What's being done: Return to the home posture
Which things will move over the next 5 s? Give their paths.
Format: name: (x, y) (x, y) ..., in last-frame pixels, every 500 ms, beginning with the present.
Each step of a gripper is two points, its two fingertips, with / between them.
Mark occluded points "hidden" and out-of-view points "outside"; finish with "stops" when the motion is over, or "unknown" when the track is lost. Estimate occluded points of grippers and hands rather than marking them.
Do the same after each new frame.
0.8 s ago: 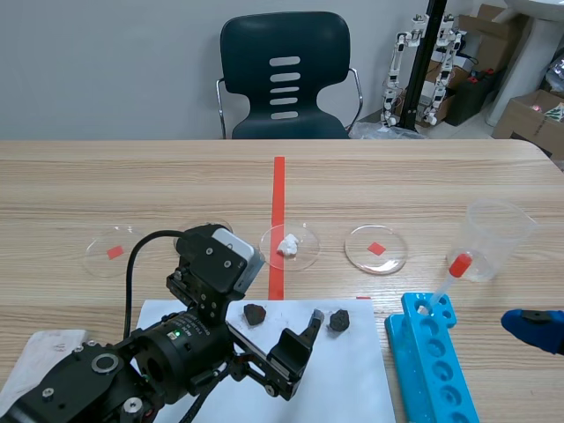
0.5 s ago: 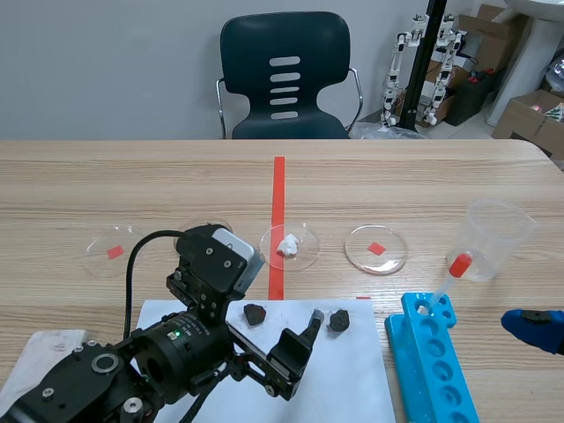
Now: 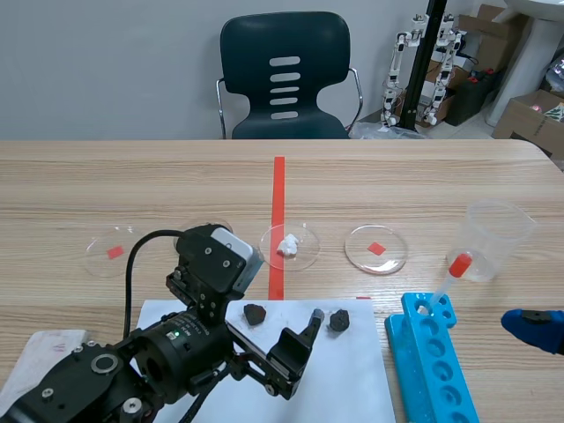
robot's left gripper: (252, 273)/(313, 312) (169, 244)/(230, 283) (53, 249)/(129, 304) (55, 251)/(137, 335) (55, 259)/(136, 344) (56, 264)/(136, 349) stops

